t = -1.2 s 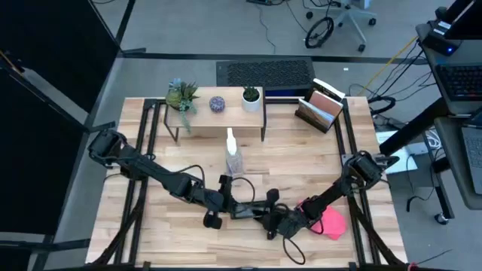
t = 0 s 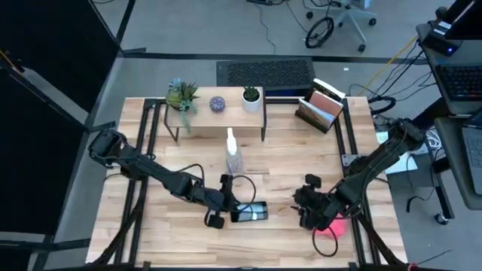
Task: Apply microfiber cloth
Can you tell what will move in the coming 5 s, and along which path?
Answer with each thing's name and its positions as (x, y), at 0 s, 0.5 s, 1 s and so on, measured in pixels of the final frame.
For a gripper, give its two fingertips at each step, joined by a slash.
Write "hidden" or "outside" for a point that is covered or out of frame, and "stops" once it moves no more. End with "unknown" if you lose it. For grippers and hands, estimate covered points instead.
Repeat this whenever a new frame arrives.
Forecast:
left gripper: (249, 208)/(248, 211) (229, 187)/(228, 190) (208, 167)/(208, 169) (194, 158)/(194, 160) stops
right gripper: (290, 207)/(291, 196) (292, 188)/(292, 180) (293, 168)/(293, 165) (297, 161)/(297, 159) (300, 160)/(300, 158) stops

